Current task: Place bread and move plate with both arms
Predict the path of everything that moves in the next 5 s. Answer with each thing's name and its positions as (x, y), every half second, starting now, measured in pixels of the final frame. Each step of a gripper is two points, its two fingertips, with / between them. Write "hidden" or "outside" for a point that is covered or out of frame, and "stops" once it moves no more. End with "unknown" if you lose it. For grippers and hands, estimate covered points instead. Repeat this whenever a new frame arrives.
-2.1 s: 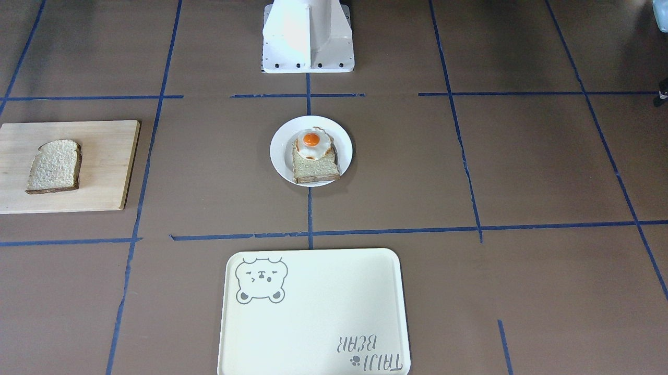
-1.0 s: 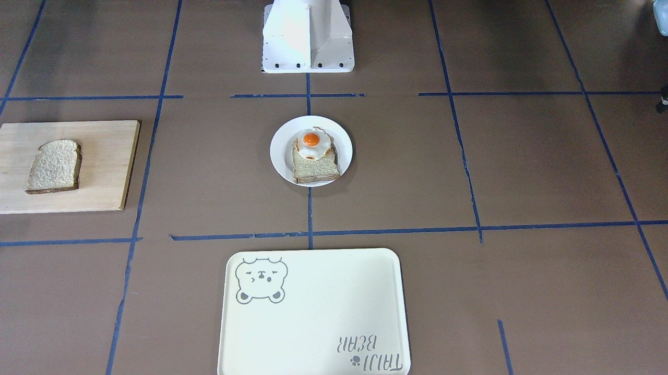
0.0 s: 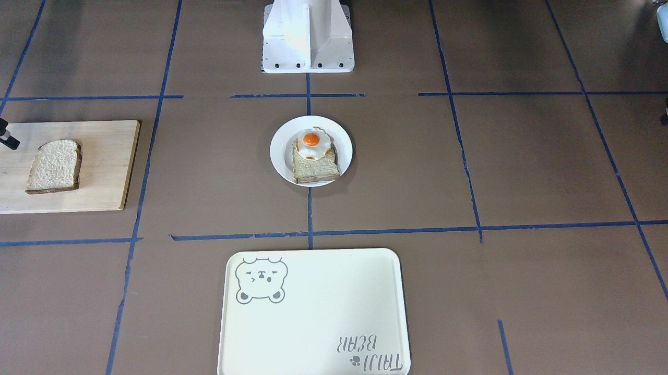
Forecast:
plain bread slice: (54, 167) (54, 167) (54, 167) (54, 167) (55, 167) (55, 167) (56, 166) (59, 165) (96, 161) (150, 163) (205, 164)
robot's right gripper: (20, 147)/outside (46, 158)/(15, 165) (51, 160)/(23, 166) (55, 161)/(31, 166) (55, 161)/(34, 166) (51, 163)/(40, 166) (48, 163)/(42, 165) (48, 162)/(47, 162) (62, 151)/(61, 152) (108, 157)/(107, 157) (214, 158)/(213, 159)

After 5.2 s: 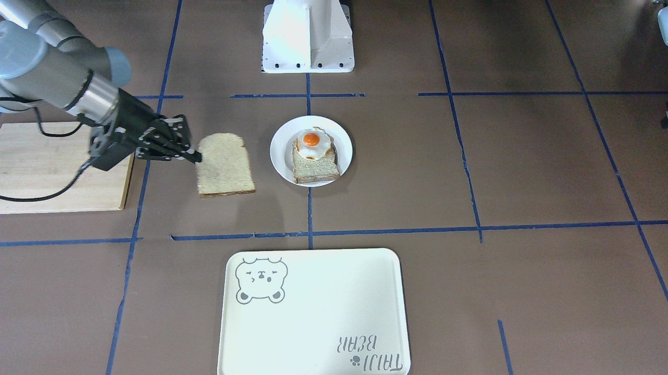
plain bread slice: (224, 165) (264, 157) (305, 150) (313, 148) stops
robot's left gripper: outside/(664, 125) outside/(664, 125) outside/(664, 125) outside/(664, 125) outside/(665, 128) outside/(667, 136) outside/(647, 141) (583, 160)/(549, 150) (479, 157)/(451, 152) (393, 140)/(371, 133) (356, 138)/(338, 131)
robot's right gripper: (251, 153)/(250, 153) (301, 143)/(300, 144) (297, 143)/(296, 144) (294, 146)/(288, 149) (283, 153)/(256, 160) (191, 171)/(148, 180) (24, 159)/outside outside outside stops

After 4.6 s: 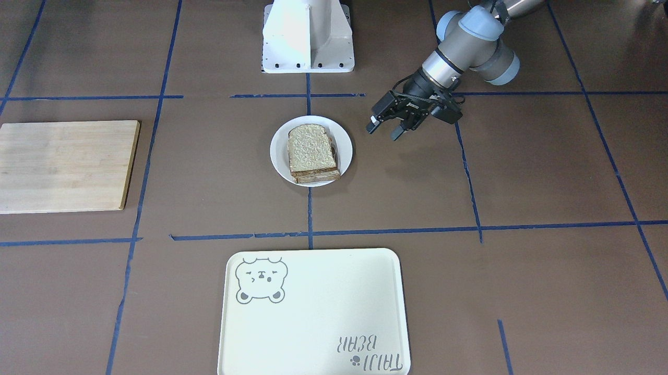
plain bread slice: (311, 150) (310, 150) (309, 151) (308, 156) (307, 167) (306, 178) (312, 224) (321, 287) (326, 322) stops
white round plate: (311, 151) (310, 151) (309, 152) (307, 157) (306, 167) (305, 177) (311, 221) (320, 282) (325, 316) stops
bread slice with egg topping: (315, 159) (314, 160) (313, 160) (312, 166) (312, 177) (312, 188) (319, 234) (329, 296) (335, 329) stops
robot's left gripper: (380, 136)/(359, 129) (353, 140)/(336, 133) (342, 146)/(332, 143) (338, 147)/(334, 146) (334, 141)/(333, 141) (336, 148)/(335, 147) (338, 221)/(337, 221) (348, 283)/(347, 283) (351, 290)/(350, 290) (353, 273)/(341, 281) (391, 225)/(374, 228)

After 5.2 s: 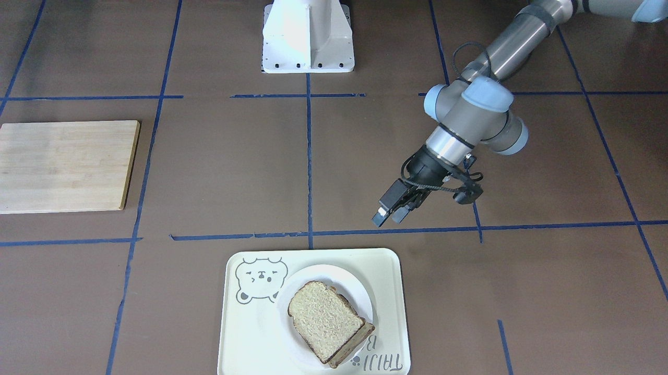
robot's left gripper: (416, 205)/(394, 206) (525, 178)/(492, 173) (643, 158)/(597, 149) outside/(655, 114) outside outside stops

